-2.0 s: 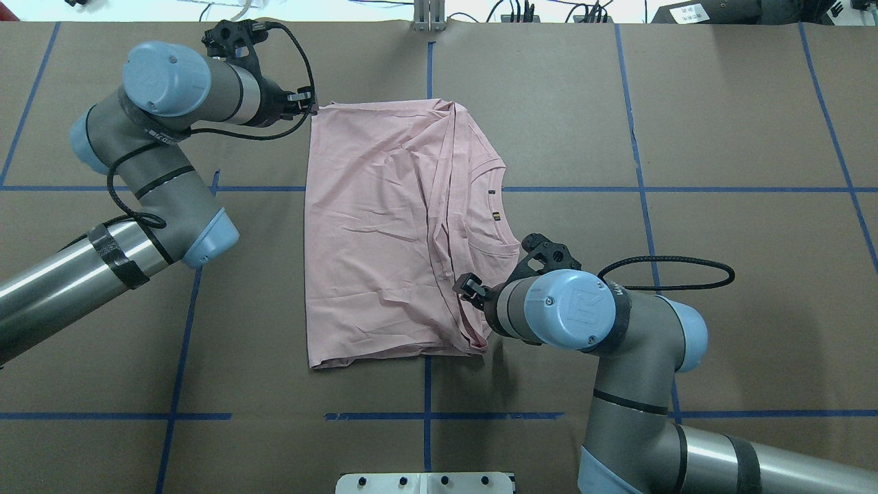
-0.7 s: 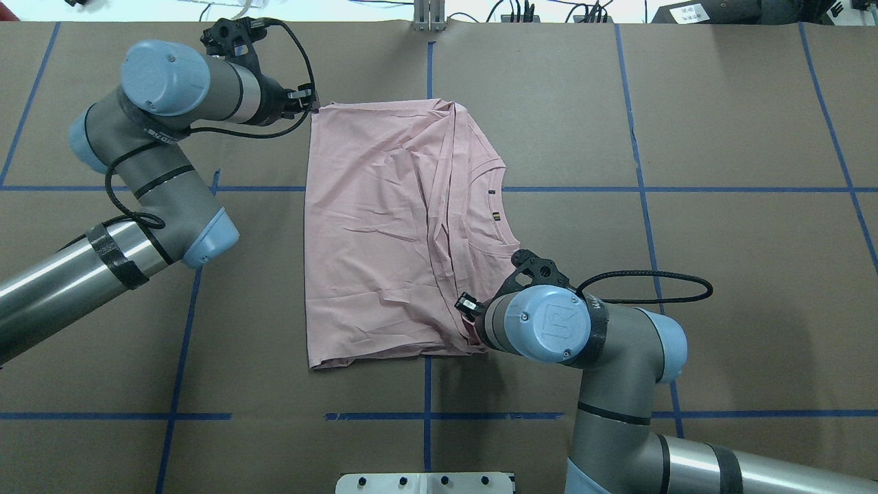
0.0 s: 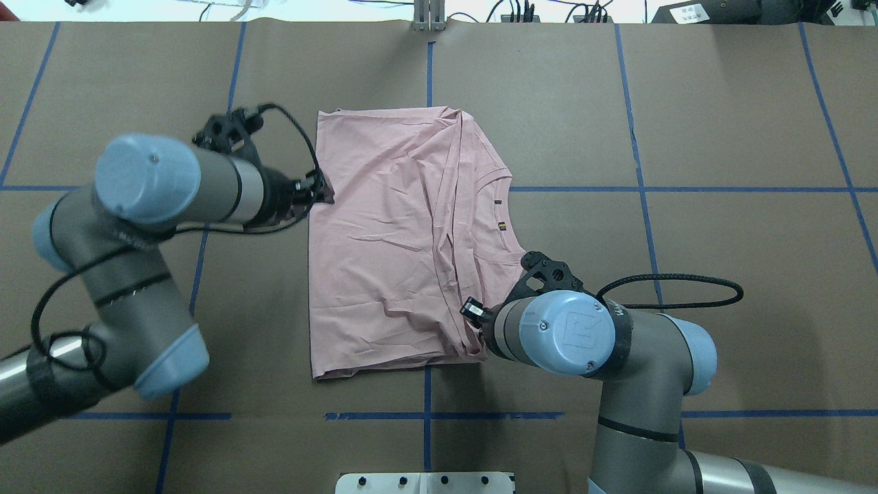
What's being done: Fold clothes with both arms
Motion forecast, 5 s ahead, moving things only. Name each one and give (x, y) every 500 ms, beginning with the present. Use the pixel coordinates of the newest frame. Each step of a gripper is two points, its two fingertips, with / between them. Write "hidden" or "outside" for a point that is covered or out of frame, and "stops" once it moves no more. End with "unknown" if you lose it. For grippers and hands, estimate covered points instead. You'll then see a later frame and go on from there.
pink shirt: (407, 240) (410, 244) (411, 245) (412, 246) (415, 249) (424, 261) (443, 275) (446, 244) (447, 230) (445, 219) (446, 213)
robot's left gripper: (305, 205)/(330, 193) (307, 335)/(331, 317) (311, 382)/(335, 363) (315, 389)/(335, 373) (327, 382)/(327, 382) (335, 380)/(335, 379) (336, 373)/(336, 373) (356, 256)/(356, 256) (350, 185)/(351, 185) (348, 167)/(348, 167) (309, 133)/(323, 127)
robot's right gripper: (485, 328)/(486, 329) (487, 336)/(488, 336) (487, 335)/(488, 336) (493, 336)/(494, 336) (493, 336)/(494, 337) (502, 339)/(503, 340) (527, 368)/(528, 368) (524, 260)/(524, 261) (509, 194)/(509, 194) (501, 167)/(502, 168) (522, 115)/(542, 128)

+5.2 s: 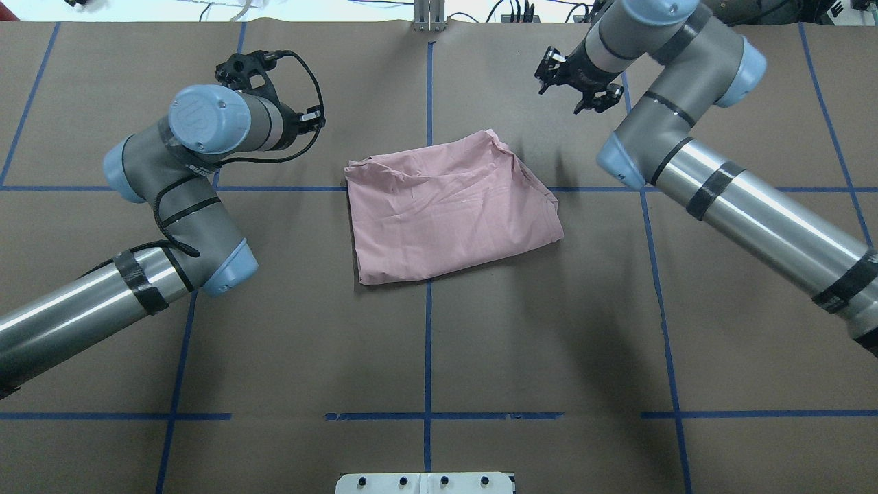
robot's left gripper: (293, 131)/(314, 124) (191, 108)/(216, 108) outside/(17, 91) outside outside outside outside outside outside stops
robot's right gripper: (546, 92)/(576, 109) (667, 65)/(712, 78) (832, 65)/outside (877, 103)/outside outside outside outside outside outside outside outside

